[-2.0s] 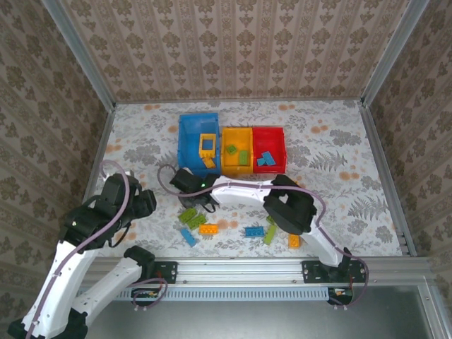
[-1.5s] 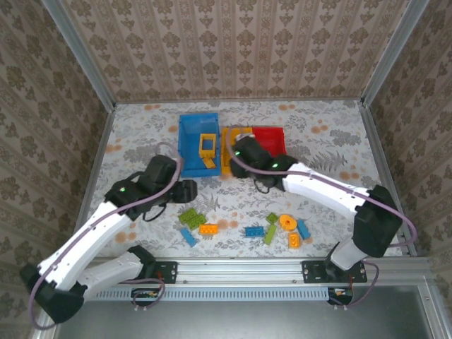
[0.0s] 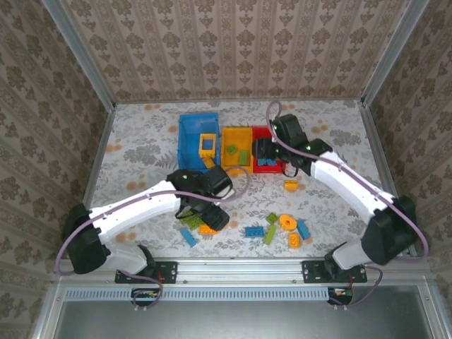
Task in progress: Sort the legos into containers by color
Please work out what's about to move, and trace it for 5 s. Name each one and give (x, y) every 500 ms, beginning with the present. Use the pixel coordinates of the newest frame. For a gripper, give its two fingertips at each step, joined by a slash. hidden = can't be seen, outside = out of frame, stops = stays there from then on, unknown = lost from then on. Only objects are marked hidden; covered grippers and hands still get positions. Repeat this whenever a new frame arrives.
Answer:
long orange lego brick: (208, 229) (208, 229) (208, 229) (209, 227) (213, 218) (210, 204) (201, 186) (193, 167) (191, 164) hidden hidden
robot's left gripper: (206, 209)/(220, 223) (205, 221)/(217, 241) (208, 219)/(216, 236) (209, 222)/(216, 238) (210, 228)/(214, 236) (207, 167)/(214, 171) (192, 149)/(199, 151) (191, 150)/(204, 153) (194, 144)/(211, 147) (207, 174)/(225, 182) (214, 176)/(230, 183)
robot's right gripper: (256, 148)/(274, 147) (266, 178)/(285, 178) (269, 183)/(287, 183) (269, 184)/(287, 185) (269, 184)/(287, 185) (256, 173)/(271, 171) (232, 173)/(246, 167) (230, 173)/(245, 166) (257, 173)/(275, 172) (294, 217)/(313, 220) (300, 226)/(314, 229)

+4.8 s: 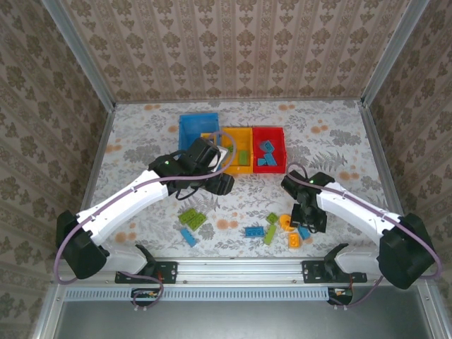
blue lego brick: (303, 229) (303, 229) (304, 229) (302, 226) (297, 216) (284, 172) (277, 147) stops
round orange lego: (287, 222) (287, 222) (286, 220) (281, 216) stops
robot's left gripper: (212, 177)/(229, 184) (215, 176)/(231, 183) (219, 173)/(235, 180) (219, 171)/(236, 178) (226, 172)/(241, 179) (235, 154)/(251, 161) (233, 150)/(250, 156) (208, 169)/(225, 173) (234, 188)/(250, 198) (274, 181)/(287, 196) (283, 179)/(295, 195)
robot's right gripper: (299, 226)/(316, 230) (298, 228)/(312, 231) (300, 229)/(313, 232) (298, 219)/(310, 223) (299, 214)/(305, 217) (282, 154)/(288, 155) (274, 138)/(280, 138) (263, 140)/(275, 139) (283, 154)/(298, 156) (319, 182)/(336, 191) (321, 193)/(339, 202)

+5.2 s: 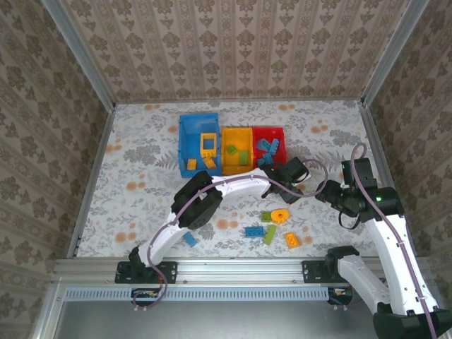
orange curved lego: (298, 186) (289, 180) (280, 173) (260, 169) (234, 167) (208, 165) (202, 165) stops
robot's left gripper: (284, 181)/(294, 194) (290, 186)/(294, 191) (281, 183)/(286, 189) (217, 153)/(225, 155) (197, 157)/(204, 158) (195, 162)/(205, 163) (192, 161)/(206, 162) (155, 181)/(174, 177) (130, 205)/(149, 201) (127, 209)/(146, 204) (142, 197)/(160, 194)
robot's right gripper: (321, 193)/(338, 202) (320, 192)/(337, 201) (317, 190)/(332, 197) (263, 190)/(277, 187) (241, 177)/(255, 173) (241, 178)/(256, 173) (238, 187)/(252, 178) (200, 249)/(208, 233) (186, 246)/(197, 235) (188, 241)/(194, 237) (201, 210)/(207, 207)

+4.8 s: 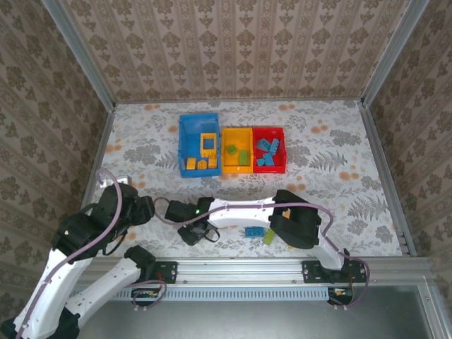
round orange lego: (280, 215) (280, 215) (280, 215) (280, 215) (280, 215) (280, 215) hidden hidden hidden hidden (192, 150)
robot's left gripper: (129, 207)/(148, 202) (173, 177)/(189, 176) (210, 165)/(225, 167) (211, 164)/(226, 167) (224, 176)/(239, 183) (265, 201)/(274, 219) (282, 203)/(288, 223) (278, 208)/(281, 221) (274, 197)/(278, 206) (218, 141)/(227, 145) (187, 146)/(196, 147)
robot's right gripper: (190, 237)/(195, 233) (248, 157)/(254, 156) (269, 150)/(275, 149) (270, 154)/(281, 151) (270, 144)/(285, 143) (307, 179)/(327, 186) (321, 193)/(343, 203) (320, 194)/(342, 204) (316, 190)/(335, 198) (262, 173)/(278, 173) (222, 170)/(236, 165)

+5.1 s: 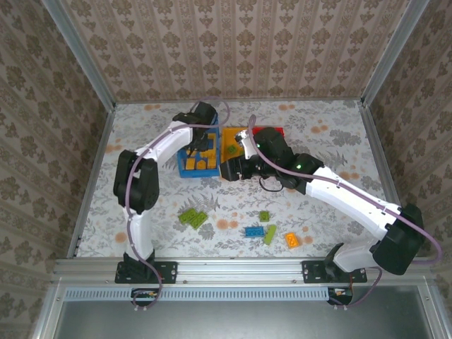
green lego brick: (198, 220) (198, 220) (198, 220) (198, 220) (197, 218) (195, 215) (194, 213) (207, 196) (225, 171) hidden hidden
green lego brick: (187, 215) (187, 215) (187, 215) (187, 215) (186, 213) (184, 210) (183, 207) (183, 206) (183, 205) (183, 205) hidden
robot's left gripper: (187, 146)/(197, 146) (187, 147)/(201, 148) (190, 139)/(206, 140) (162, 162)/(181, 159) (140, 188)/(160, 183) (137, 192)/(157, 188) (140, 192)/(159, 188) (149, 191)/(167, 187) (189, 174)/(207, 174) (200, 169)/(217, 171) (202, 170)/(219, 173)
robot's right gripper: (220, 168)/(234, 163) (220, 170)/(234, 165) (227, 175)/(241, 169) (211, 224)/(222, 208) (204, 235)/(214, 214) (194, 221)/(203, 202) (192, 219)/(198, 207) (207, 218)/(210, 211) (231, 159)/(238, 157) (233, 153)/(240, 153) (229, 154)/(243, 154)

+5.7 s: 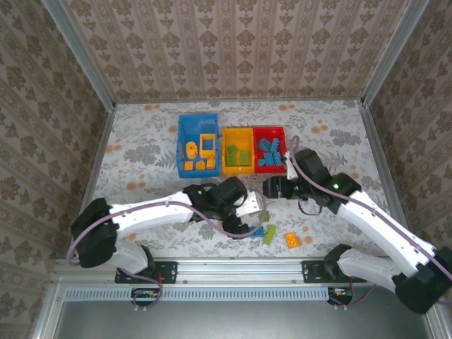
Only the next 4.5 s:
wide blue lego brick: (254, 232) (254, 232) (262, 203) (269, 174) (277, 145) hidden (270, 156) stops
robot's left gripper: (241, 210)/(247, 231) (252, 218)/(254, 240) (254, 225)/(255, 237) (256, 208)/(258, 216) (272, 147)/(277, 152) (266, 146)/(277, 150) (259, 137)/(273, 142) (222, 167)/(237, 173) (234, 193)/(246, 203) (222, 186)/(236, 197)
robot's right gripper: (264, 188)/(281, 187) (281, 202)/(299, 204) (281, 203)/(298, 206) (282, 200)/(299, 202) (288, 157)/(305, 160) (293, 153)/(310, 158) (294, 167)/(311, 171) (279, 209)/(297, 209) (287, 235)/(305, 235) (262, 221)/(280, 221)

